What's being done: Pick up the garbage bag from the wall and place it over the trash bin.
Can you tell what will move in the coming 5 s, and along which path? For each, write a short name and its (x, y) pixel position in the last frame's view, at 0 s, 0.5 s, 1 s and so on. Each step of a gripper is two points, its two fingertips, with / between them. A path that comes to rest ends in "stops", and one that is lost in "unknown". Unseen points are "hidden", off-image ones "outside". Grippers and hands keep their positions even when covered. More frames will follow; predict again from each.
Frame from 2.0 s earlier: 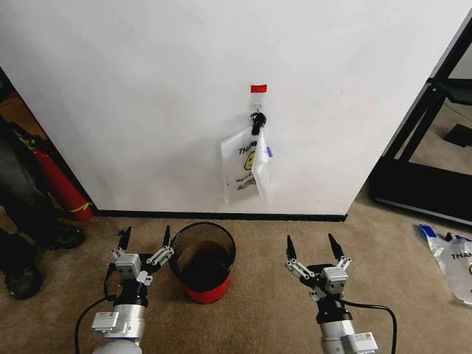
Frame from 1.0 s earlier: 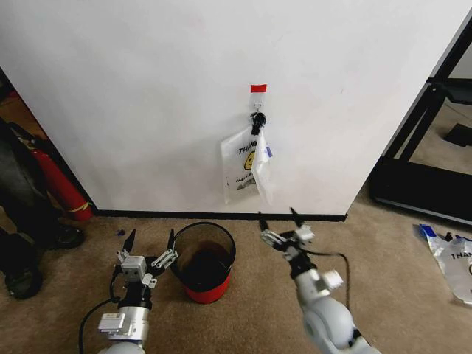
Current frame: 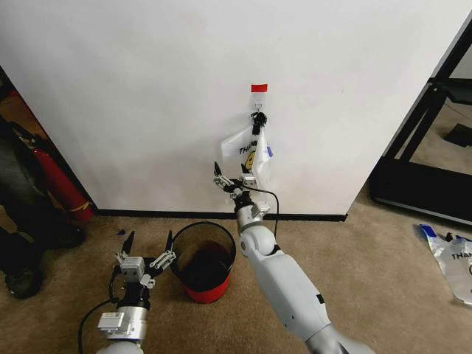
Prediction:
robot's right gripper: (240, 164)/(217, 163) (257, 152)/(235, 149) (260, 143)/(241, 136) (258, 135)/(242, 125) (260, 136)/(244, 126) (256, 129)/(240, 120) (255, 129)/(241, 121) (260, 132)/(247, 126) (261, 129)/(252, 125) (260, 129)/(259, 129) (262, 127)/(262, 127)

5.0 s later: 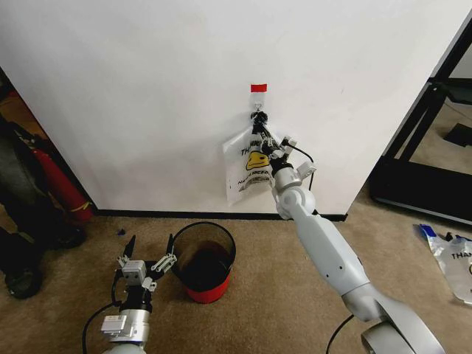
robot's right gripper: (262, 127)/(262, 127) (260, 134)/(260, 134) (261, 136)/(260, 135) (264, 136)/(254, 131) (256, 131)/(246, 127) (259, 130)/(254, 128) (264, 132)/(252, 126) (265, 132)/(257, 128) stops

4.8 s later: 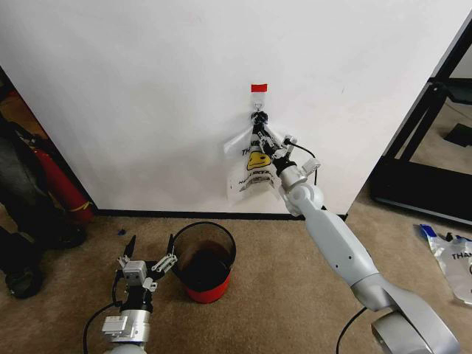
white plastic bag with smiley print and blue tape: (254, 161) (254, 161) (254, 162) (253, 163) (251, 164) (251, 165) (252, 167) (253, 168) (256, 173) (259, 178) (261, 182)
robot's left gripper: (137, 237)/(170, 236) (136, 238)/(170, 237) (136, 237)/(170, 236) (137, 237)/(171, 236) (138, 236)/(171, 235) (138, 236)/(172, 235) (139, 235)/(173, 235) (141, 235)/(174, 234) (142, 230)/(175, 230) stops
robot's right gripper: (261, 128)/(258, 127) (261, 128)/(259, 127) (260, 127)/(260, 127) (260, 136)/(260, 136) (261, 143)/(260, 143) (261, 151)/(261, 151) (259, 164)/(258, 164) (259, 181)/(259, 181) (262, 197)/(262, 197) (258, 216)/(258, 216) (261, 231)/(261, 232)

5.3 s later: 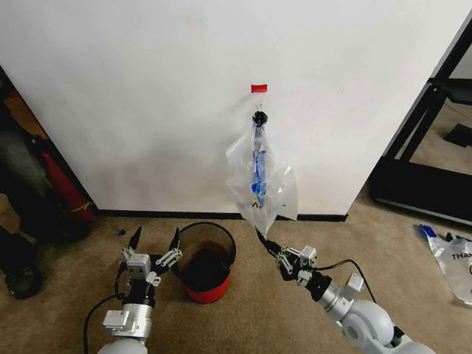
white plastic bag with smiley print and blue tape: (262, 184) (254, 171) stops
robot's left gripper: (142, 229)/(176, 230) (143, 230)/(177, 231) (147, 217)/(182, 222) (178, 179)/(210, 191) (222, 164)/(249, 181) (234, 142)/(260, 156) (231, 144)/(252, 154) (239, 142)/(257, 150) (244, 146)/(262, 154) (244, 154)/(254, 159) (250, 154)/(250, 154)
robot's right gripper: (263, 242)/(263, 242) (263, 252)/(263, 252) (262, 238)/(262, 238) (277, 229)/(273, 232) (292, 223)/(275, 230) (298, 226)/(276, 236) (300, 226)/(278, 235) (300, 225)/(278, 235) (304, 224)/(282, 233) (302, 222)/(280, 231) (303, 218)/(280, 226)

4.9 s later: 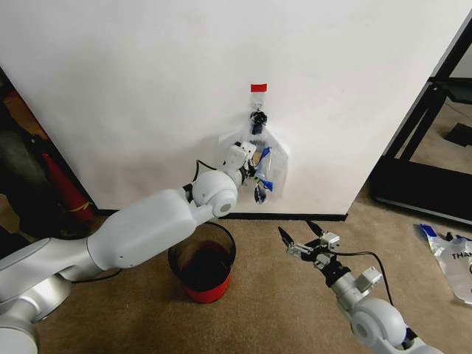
white plastic bag with smiley print and blue tape: (253, 168) (255, 168) (255, 168) (256, 168) (258, 167) (258, 167) (259, 169) (260, 174) (261, 181) (260, 195) (251, 189)
robot's left gripper: (250, 156)/(250, 156) (244, 153)/(244, 153) (245, 156)/(246, 156) (246, 157)/(246, 157) (249, 160)/(249, 160) (250, 160)/(250, 160) (250, 161)/(251, 161) (245, 169)/(245, 169) (241, 188)/(241, 188) (238, 198)/(238, 198) (234, 176)/(234, 176)
robot's right gripper: (304, 220)/(281, 228) (299, 194)/(277, 196) (275, 170)/(256, 173) (280, 172)/(261, 173) (292, 173)/(271, 174) (288, 172)/(274, 173) (281, 174)/(279, 174) (282, 182)/(282, 182) (285, 193)/(284, 193) (283, 202)/(283, 202) (281, 192)/(280, 192)

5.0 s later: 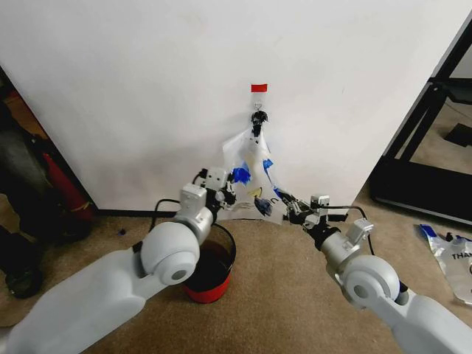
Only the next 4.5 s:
white plastic bag with smiley print and blue tape: (251, 189) (221, 183) (212, 202) (205, 219) (204, 230) (202, 238) (201, 245) (201, 252) (202, 257) (203, 260)
robot's left gripper: (234, 176)/(234, 176) (207, 163)/(207, 163) (195, 181)/(195, 181) (176, 207)/(177, 207) (173, 224)/(173, 224) (171, 233)/(171, 233) (170, 247)/(170, 247) (168, 266)/(168, 266) (165, 283)/(165, 283) (167, 289)/(168, 289)
robot's right gripper: (281, 192)/(280, 192) (253, 190)/(253, 190) (233, 193)/(233, 193) (223, 216)/(223, 216) (221, 232)/(221, 232) (217, 239)/(217, 239) (226, 249)/(226, 249) (231, 258)/(231, 258) (240, 264)/(240, 264) (242, 263)/(242, 263)

